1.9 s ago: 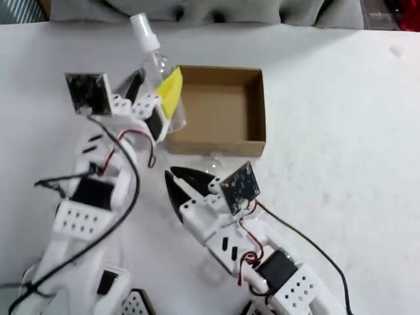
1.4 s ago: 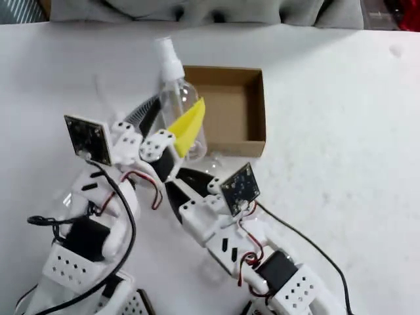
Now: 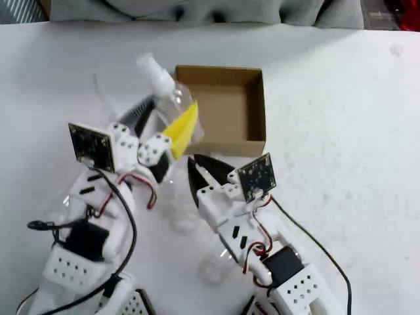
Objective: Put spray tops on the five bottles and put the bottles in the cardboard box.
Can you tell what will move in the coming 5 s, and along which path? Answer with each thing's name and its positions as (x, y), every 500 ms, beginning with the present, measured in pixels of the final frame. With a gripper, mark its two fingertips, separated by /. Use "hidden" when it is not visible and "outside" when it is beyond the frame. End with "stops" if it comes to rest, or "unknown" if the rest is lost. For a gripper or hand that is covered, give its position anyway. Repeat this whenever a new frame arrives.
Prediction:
clear plastic bottle: (181, 115) (183, 80) (195, 75) (192, 75) (188, 75) (187, 82) (187, 82) (188, 83) (189, 85) (199, 102) (199, 102)
white spray top: (156, 75) (169, 38) (186, 36) (183, 38) (181, 35) (168, 38) (168, 38) (170, 40) (171, 43) (161, 63) (161, 63)
left gripper: (156, 95)/(196, 100) (165, 59)/(201, 64) (178, 60)/(211, 63) (176, 63)/(205, 65) (172, 64)/(196, 66) (167, 63)/(178, 63) (168, 63)/(178, 63) (168, 63)/(178, 64) (167, 63)/(177, 64) (167, 66)/(176, 67) (149, 65)/(158, 63)
right gripper: (189, 157)/(194, 154) (217, 144)/(224, 142) (256, 133)/(262, 131) (261, 128)/(266, 126) (261, 127)/(266, 125) (261, 125)/(266, 125) (261, 125)/(266, 125) (261, 125)/(266, 125) (261, 125)/(266, 125) (261, 125)/(266, 125) (258, 127)/(263, 127)

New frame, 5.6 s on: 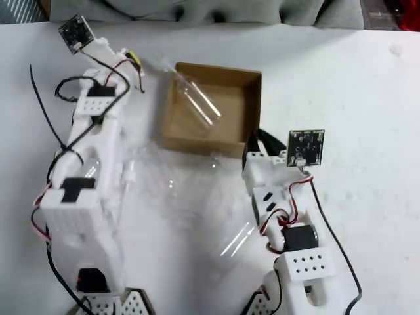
clear plastic bottle: (199, 102) (199, 102) (199, 102) (200, 104) (208, 116) (213, 123) (216, 128) (219, 132) stops
white spray top: (161, 63) (161, 63) (161, 63) (160, 65) (156, 75) (149, 79) (142, 81) (133, 84) (118, 92) (117, 120) (118, 127)
left gripper: (129, 64)/(136, 59) (138, 67)/(153, 55) (148, 69)/(170, 52) (150, 72)/(172, 53) (150, 78)/(163, 68) (144, 81)/(156, 73) (137, 83)/(149, 76) (127, 85)/(141, 80) (112, 93)/(125, 89) (110, 120)/(124, 118) (111, 127)/(125, 125)
right gripper: (253, 130)/(258, 128) (252, 130)/(257, 128) (252, 131)/(256, 129) (251, 131)/(256, 129) (251, 133)/(255, 131) (247, 137)/(252, 135) (243, 140)/(248, 138) (238, 144)/(244, 142) (229, 151)/(239, 149) (224, 142)/(236, 134) (222, 140)/(231, 127)

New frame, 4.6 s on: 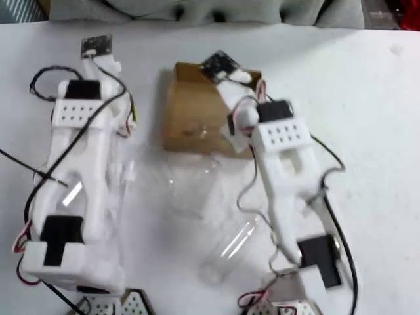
cardboard box: (213, 110) (213, 110) (213, 110) (213, 111) (213, 111) (213, 112) (213, 112) (213, 112) (213, 112) (212, 112) (205, 115)
clear plastic bottle: (219, 132) (219, 131) (220, 131) (240, 127) (273, 120) (299, 125) (299, 145) (298, 153) stops
white spray top: (117, 125) (118, 128) (120, 130) (120, 131) stops
left gripper: (110, 125)/(124, 123) (112, 128)/(125, 126) (113, 130)/(127, 128) (114, 131)/(127, 129) stops
right gripper: (223, 140)/(235, 131) (221, 140)/(231, 126) (219, 140)/(226, 122) (236, 136)/(246, 118) (265, 128)/(283, 113) (286, 131)/(310, 121) (285, 147)/(312, 139) (274, 146)/(300, 140) (257, 133)/(280, 129) (248, 127)/(264, 125) (246, 131)/(254, 129)

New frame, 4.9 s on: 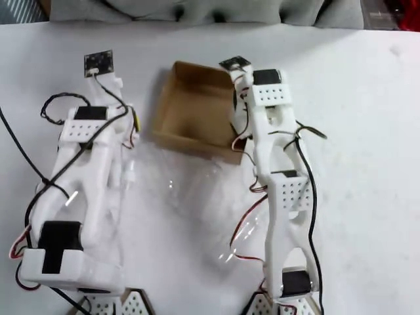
cardboard box: (205, 112) (204, 124) (204, 148) (212, 149) (214, 150) (215, 150) (215, 149) (214, 144) (213, 141) stops
clear plastic bottle: (159, 173) (154, 180) (146, 190) stops
clear plastic bottle: (198, 195) (199, 203) (201, 217) (204, 218) (204, 219) (204, 219) (203, 217) (200, 214) (198, 212) stops
right gripper: (246, 129)/(254, 127) (248, 138)/(255, 136) (253, 146)/(259, 144) (261, 148)/(269, 146) (258, 139)/(271, 137) (240, 145)/(254, 140) (201, 189)/(211, 182) (190, 195)/(200, 187) (205, 175)/(216, 168) (276, 144)/(290, 141) (294, 138)/(310, 136)

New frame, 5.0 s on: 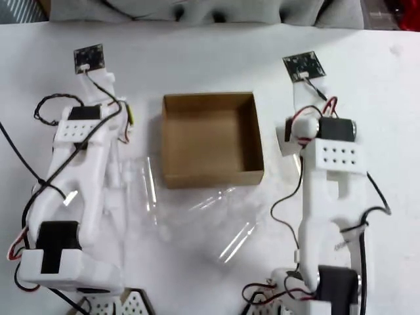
clear plastic bottle: (296, 154) (296, 154) (296, 154) (296, 154) (296, 154) (296, 154) (296, 154) (295, 151) (298, 144) (272, 135) (210, 131)
white spray top: (113, 130) (100, 130) (99, 130) (99, 129) (99, 129) (99, 129) (99, 129) (99, 129) (84, 110) (60, 92) (30, 71)
left gripper: (106, 131)/(120, 127) (93, 131)/(107, 127) (93, 130)/(107, 126) (93, 130)/(106, 126) (93, 130)/(106, 126) (93, 130)/(106, 126) (93, 130)/(106, 126) (93, 130)/(106, 126) (77, 110)/(93, 104) (50, 91)/(72, 81) (19, 73)/(40, 49)
right gripper: (294, 138)/(310, 136) (289, 140)/(308, 136) (288, 142)/(310, 139) (286, 145)/(311, 142) (282, 148)/(311, 145) (281, 154)/(309, 148) (282, 155)/(308, 149) (282, 152)/(307, 146) (283, 144)/(311, 138) (257, 140)/(288, 132) (192, 136)/(224, 123)

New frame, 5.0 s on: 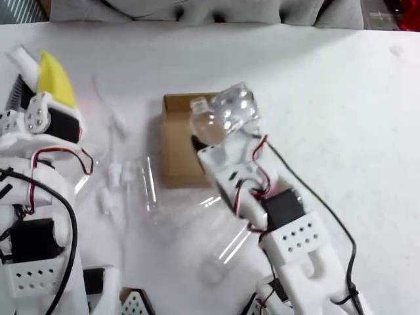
clear plastic bottle: (210, 131) (198, 141) (187, 150) (185, 153) (186, 155) (188, 155) (198, 151) (211, 146) (230, 123) (214, 122) (211, 140)
white spray top: (30, 71) (66, 63) (102, 54) (124, 62) (144, 73) (164, 90) (186, 117) (205, 107) (235, 78) (218, 71) (217, 96)
left gripper: (19, 73)/(40, 49) (58, 56)/(81, 41) (97, 38)/(122, 33) (118, 46)/(147, 42) (134, 61)/(167, 55) (151, 72)/(185, 67) (160, 71)/(183, 74) (146, 93)/(155, 95) (191, 145)/(196, 148) (204, 162)/(209, 167) (206, 167)/(212, 173)
right gripper: (192, 136)/(224, 123) (180, 145)/(212, 129) (168, 154)/(200, 134) (166, 157)/(197, 136) (166, 159)/(197, 137) (169, 159)/(199, 136) (179, 152)/(209, 133) (193, 139)/(226, 128) (215, 110)/(249, 107) (197, 109)/(231, 107) (195, 130)/(230, 124)

